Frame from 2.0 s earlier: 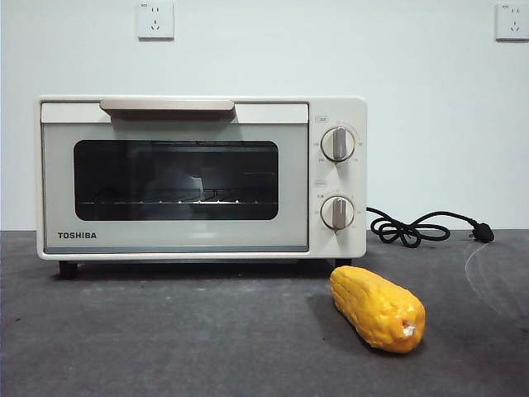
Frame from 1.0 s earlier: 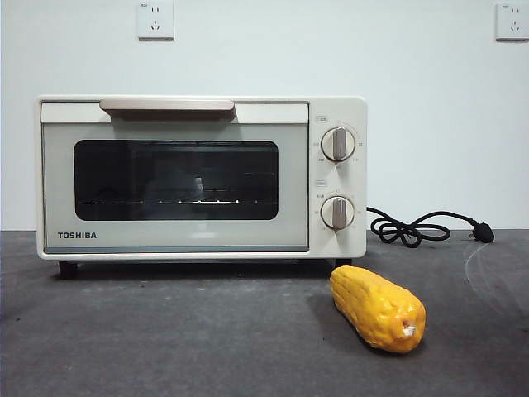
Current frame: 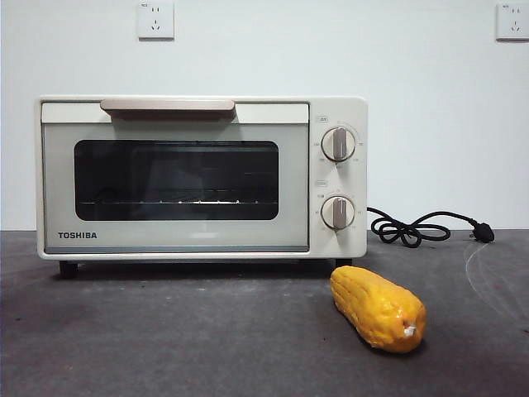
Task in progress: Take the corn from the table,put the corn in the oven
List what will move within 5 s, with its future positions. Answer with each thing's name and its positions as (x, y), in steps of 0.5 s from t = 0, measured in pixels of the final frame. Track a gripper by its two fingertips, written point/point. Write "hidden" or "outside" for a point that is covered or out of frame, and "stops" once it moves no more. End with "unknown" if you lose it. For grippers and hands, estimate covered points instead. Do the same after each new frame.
yellow corn cob: (378, 309) (378, 309) (378, 309) (378, 309) (378, 309) (378, 309) (378, 309) (345, 266) (355, 22) hidden hidden
left gripper: outside outside outside outside outside outside outside outside (138, 27)/(141, 22) (150, 59)/(155, 54) (156, 84)/(162, 80)
right gripper: outside outside outside outside (293, 125)/(379, 159) (309, 264)/(397, 264) (329, 301)/(391, 290) (306, 254)/(349, 247) (317, 6)/(359, 2) outside outside

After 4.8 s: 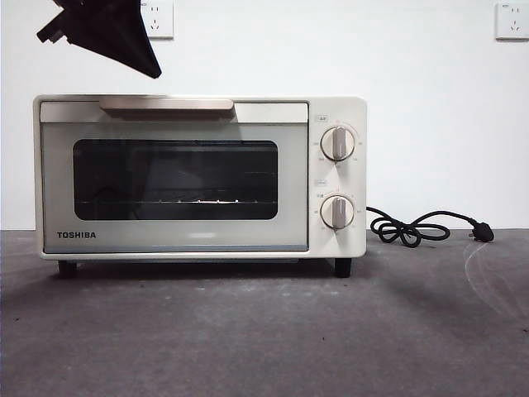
yellow corn cob: hidden hidden hidden hidden hidden hidden (167, 63) (160, 141) (175, 176) (203, 184) (205, 189)
toaster oven door with glass window: (175, 177) (174, 176) (169, 180) (161, 220) (159, 270) stops
left gripper: (155, 79)/(160, 74) (157, 93)/(164, 90) (147, 118)/(155, 115) (127, 143)/(136, 140) outside outside outside outside outside outside outside
right gripper: outside outside outside outside outside outside outside (145, 145)/(162, 121) (170, 189)/(177, 161) (196, 198)/(201, 165) (164, 186)/(174, 147)

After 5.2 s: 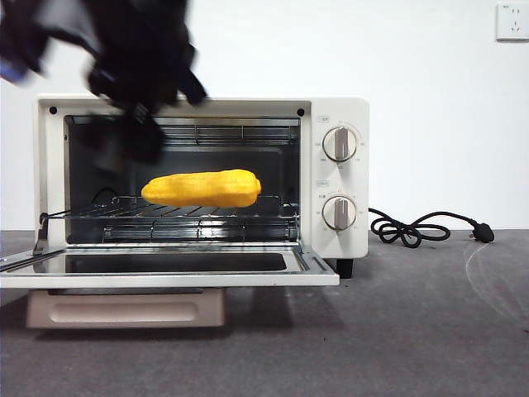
right gripper: (126, 165)/(139, 131) (68, 156)/(84, 154) outside outside outside outside outside outside outside outside outside

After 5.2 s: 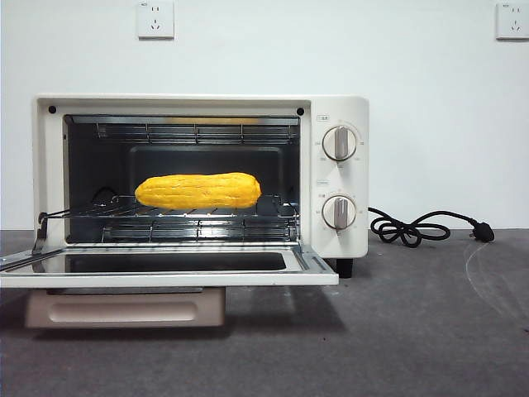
yellow corn cob: (199, 191) (199, 191) (199, 191) (202, 188) hidden hidden (211, 181) stops
toaster oven door with glass window: (159, 270) (159, 270) (159, 269) (164, 260) (167, 232) (168, 193) (175, 177) stops
left gripper: outside outside outside outside outside (11, 212)/(15, 207) (37, 133)/(42, 128) (42, 65)/(46, 60) outside outside outside

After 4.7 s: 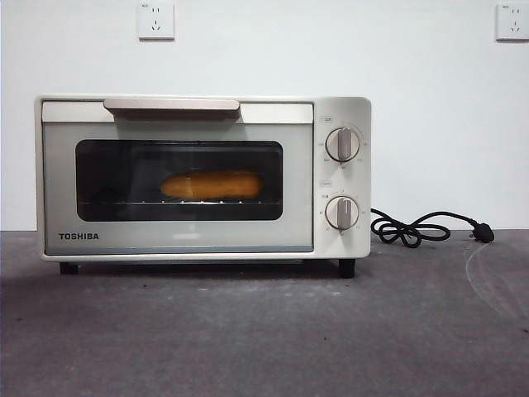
right gripper: outside outside outside outside outside (497, 60)/(509, 66) (485, 53)/(497, 59) (481, 50)/(493, 57) (481, 50)/(493, 57) (481, 50)/(493, 57) (502, 36)/(513, 42)

